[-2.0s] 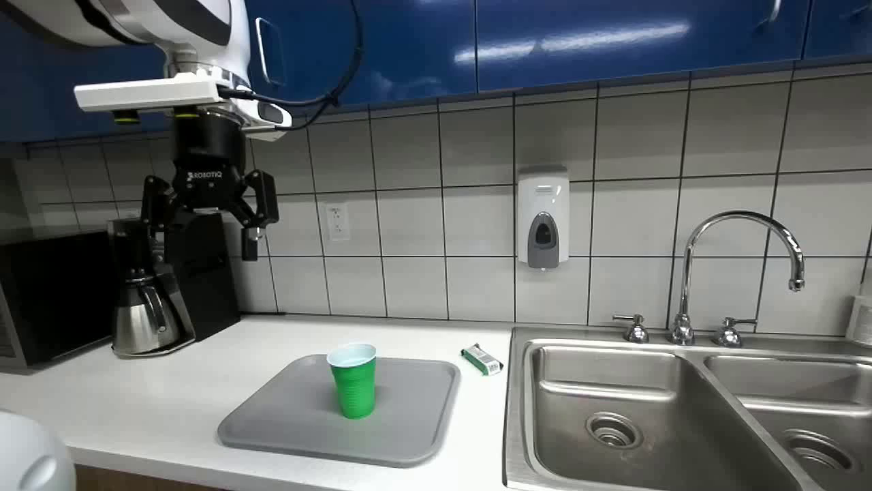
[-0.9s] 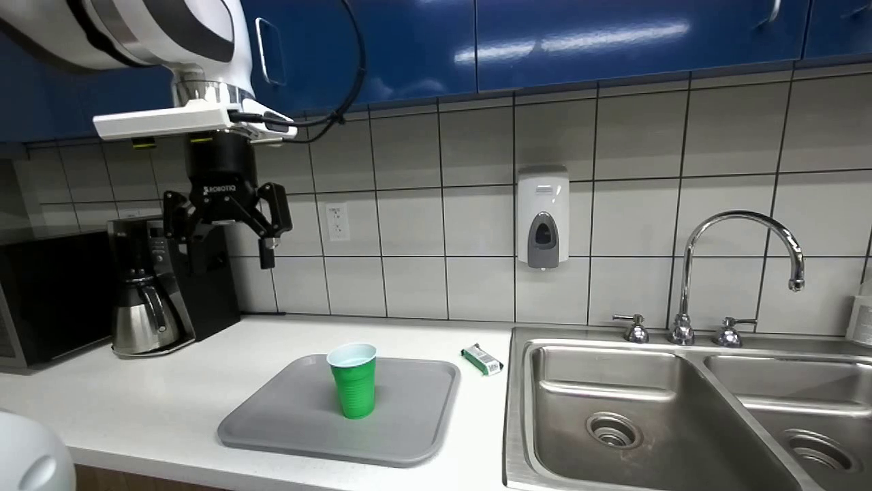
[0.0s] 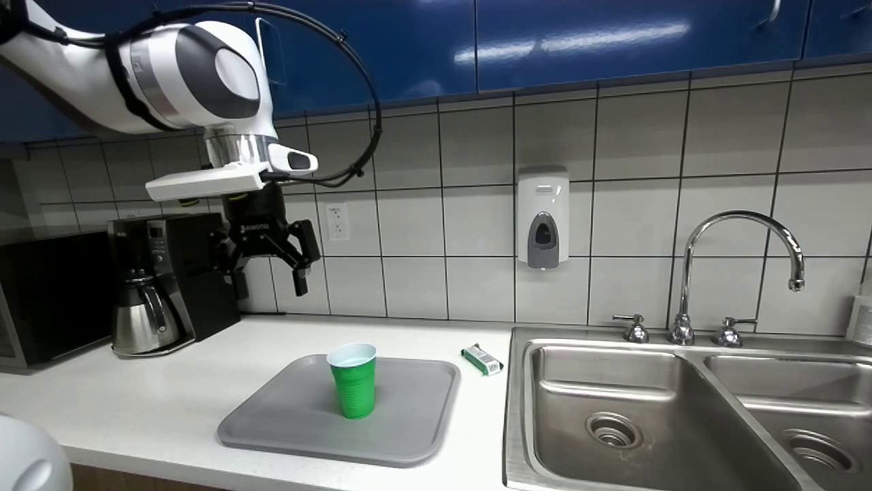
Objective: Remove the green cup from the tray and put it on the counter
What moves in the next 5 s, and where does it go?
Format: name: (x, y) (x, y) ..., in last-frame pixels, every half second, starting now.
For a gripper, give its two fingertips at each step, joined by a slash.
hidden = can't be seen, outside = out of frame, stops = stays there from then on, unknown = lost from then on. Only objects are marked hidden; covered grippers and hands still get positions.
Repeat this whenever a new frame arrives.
green plastic cup: (354, 381) (354, 381) (354, 381) (354, 381) (354, 381) (354, 381) (355, 380) (357, 374) (356, 358) (354, 342) (356, 330)
gripper: (302, 293)/(245, 299) (321, 309)/(269, 313) (334, 327)/(286, 330) (346, 336)/(302, 338) (357, 349)/(315, 351) (360, 358)/(318, 361) (352, 364)/(329, 365) (343, 363)/(341, 363) (343, 352)/(341, 352) (338, 329)/(336, 329) (339, 319)/(337, 320)

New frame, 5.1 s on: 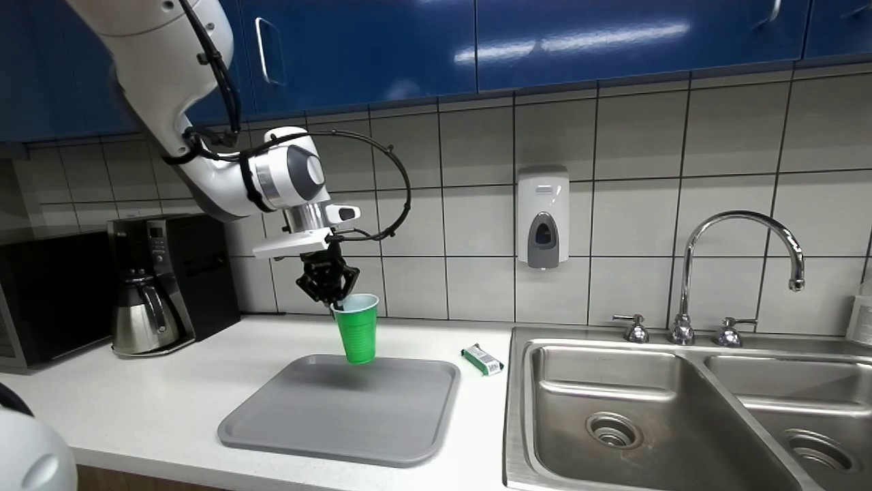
green plastic cup: (357, 327) (366, 327) (377, 329) (384, 324) (389, 320) (391, 325) stops
gripper: (341, 317)/(339, 317) (351, 317)/(350, 317) (363, 320)/(361, 320) (371, 316)/(370, 317) (376, 311)/(374, 312) (379, 319)/(377, 319) (379, 321)/(378, 321) (384, 319)/(374, 320) (393, 311)/(366, 315) (392, 300)/(361, 304) (383, 293)/(351, 297)

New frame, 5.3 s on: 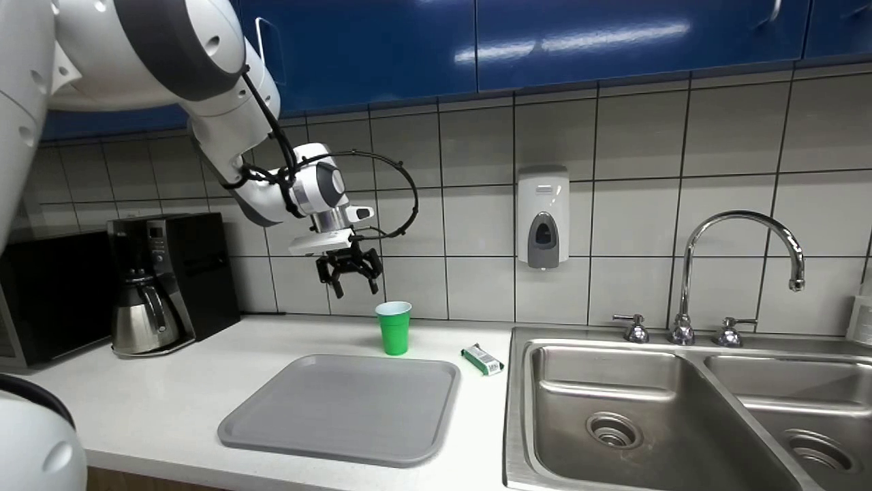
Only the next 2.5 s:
gripper: (375, 292)/(343, 297) (359, 297)/(324, 301) (345, 300)/(309, 304) (326, 301)/(290, 304) (311, 298)/(273, 302) unknown

